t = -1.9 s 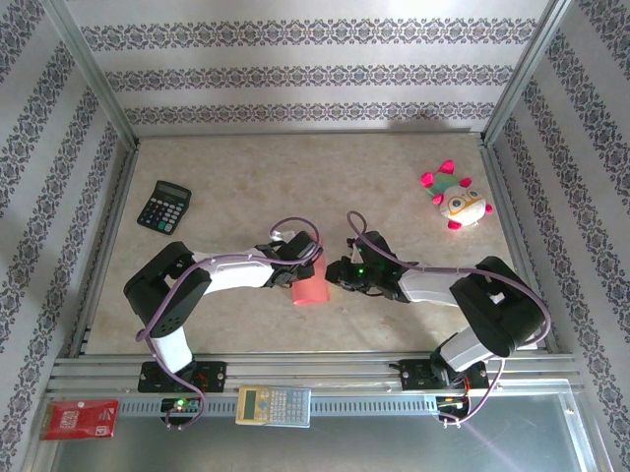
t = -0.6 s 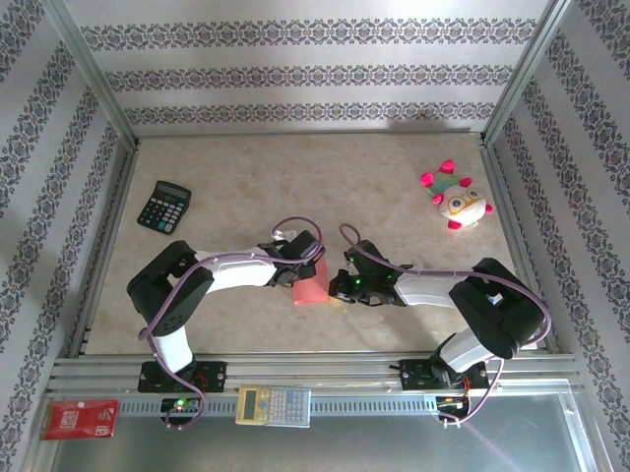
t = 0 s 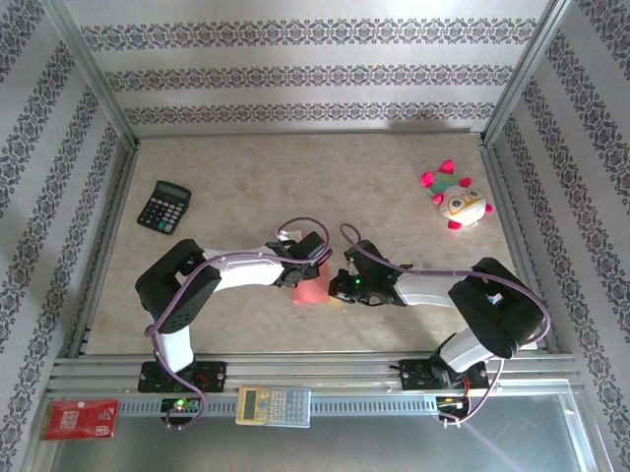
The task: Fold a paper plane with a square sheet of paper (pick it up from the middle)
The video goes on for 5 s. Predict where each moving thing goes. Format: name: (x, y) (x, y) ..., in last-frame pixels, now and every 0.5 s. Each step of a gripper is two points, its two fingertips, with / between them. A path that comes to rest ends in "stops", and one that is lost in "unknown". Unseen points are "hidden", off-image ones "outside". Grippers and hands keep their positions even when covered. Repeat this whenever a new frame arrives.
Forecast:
robot's right gripper: (329, 293)/(329, 293) (328, 293)/(329, 293) (328, 293)/(328, 293) (328, 293)/(328, 293) (329, 292)/(330, 292) (329, 289)/(331, 290) (333, 286)/(334, 286) (337, 278)/(337, 278) (352, 265)/(352, 265) (361, 261)/(362, 261) (361, 261)/(361, 261)

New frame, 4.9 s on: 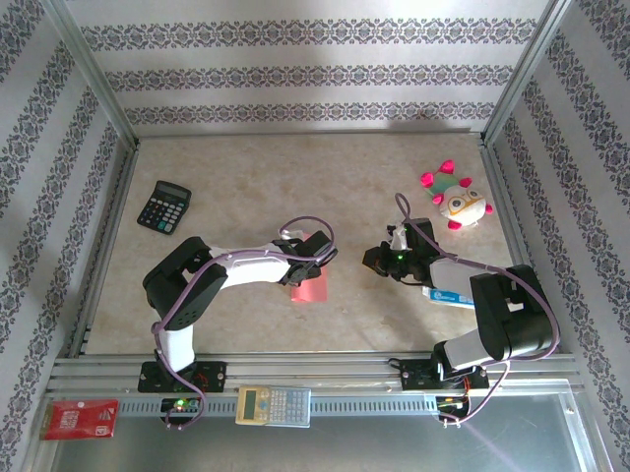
robot's right gripper: (361, 261)/(361, 261) (360, 261)/(360, 261) (357, 263)/(357, 263) (354, 264)/(354, 264) (353, 264)/(354, 264) (350, 266)/(351, 266) (347, 254)/(348, 255) (345, 256)/(347, 257) (328, 248)/(330, 249) (316, 243)/(319, 245) (313, 243)/(315, 244)

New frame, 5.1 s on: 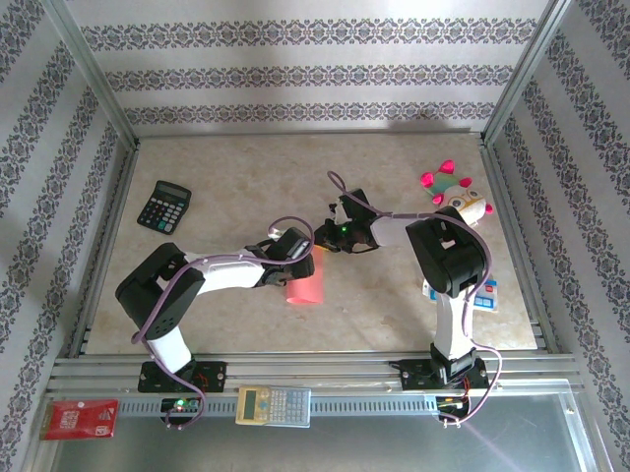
robot's right gripper: (313, 243)/(315, 244) (308, 240)/(309, 240) (308, 240)/(309, 241) (305, 233)/(308, 235) (322, 231)/(325, 232) (325, 237)/(328, 238) (335, 238)/(338, 239) (335, 240)/(338, 241) (336, 243)/(339, 245) (327, 249)/(329, 251) (308, 264)/(310, 265)

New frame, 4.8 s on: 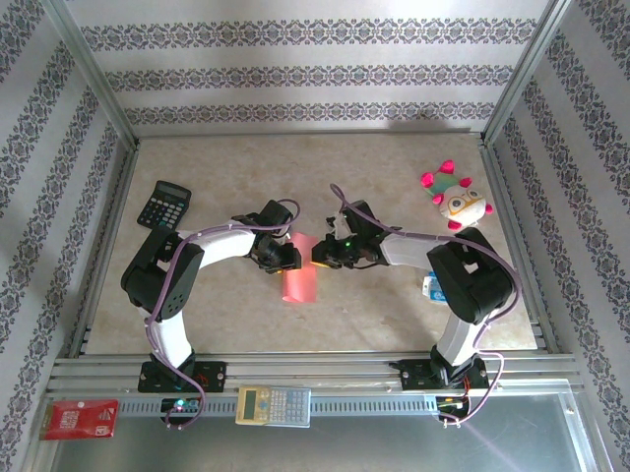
robot's left gripper: (287, 271)/(297, 270) (287, 271)/(297, 270) (287, 272)/(297, 270) (287, 269)/(301, 267) (272, 249)/(292, 246) (290, 260)/(295, 259) (288, 263)/(296, 260) (288, 274)/(295, 271) (287, 282)/(294, 279) (287, 291)/(294, 288) (284, 296)/(291, 293)

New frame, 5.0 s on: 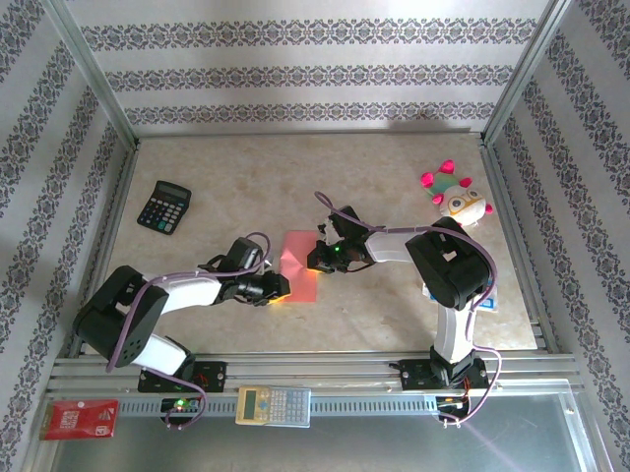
pink sheet of paper: (298, 266) (298, 266) (298, 266) (298, 267) (297, 267) (297, 267) (300, 268) (302, 269) (305, 271) (308, 275) (308, 275)
robot's left gripper: (284, 296)/(291, 293) (290, 252)/(296, 249) (290, 249)/(296, 246) (293, 237)/(299, 234) (290, 235)/(299, 231) (283, 238)/(293, 233) (287, 272)/(293, 269) (287, 276)/(290, 275) (294, 284)/(295, 284) stops
robot's right gripper: (309, 268)/(309, 268) (309, 268)/(309, 268) (309, 268)/(309, 268) (309, 268)/(309, 268) (310, 268)/(310, 268) (310, 268)/(310, 268) (310, 268)/(310, 268) (310, 268)/(310, 268) (320, 274)/(321, 274) (295, 257)/(295, 257) (289, 262)/(290, 262)

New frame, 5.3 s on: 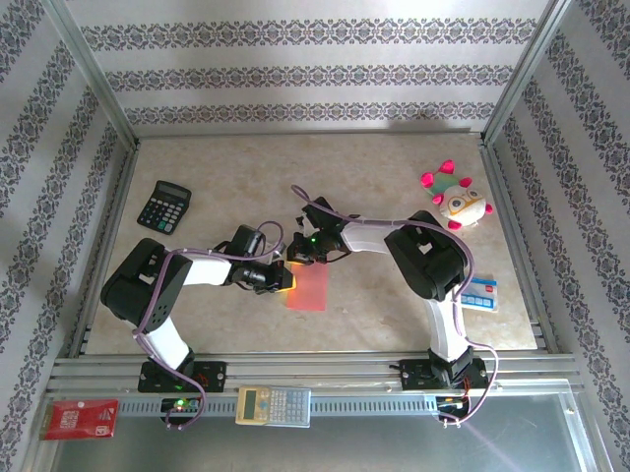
robot's left gripper: (294, 287)/(295, 287) (294, 288)/(295, 288) (294, 288)/(295, 287) (294, 287)/(295, 287) (287, 278)/(295, 276) (295, 262)/(296, 262) (292, 280)/(293, 279) (287, 304)/(288, 303) (285, 273)/(289, 273) (299, 279)/(300, 279) (302, 280)/(303, 280)
robot's right gripper: (290, 259)/(290, 259) (291, 248)/(291, 248) (302, 219)/(302, 219) (293, 240)/(293, 240) (294, 247)/(294, 247) (294, 247)/(294, 247) (295, 247)/(295, 247) (295, 247)/(295, 247) (301, 255)/(303, 255) (332, 290)/(339, 291) (322, 300)/(329, 301)

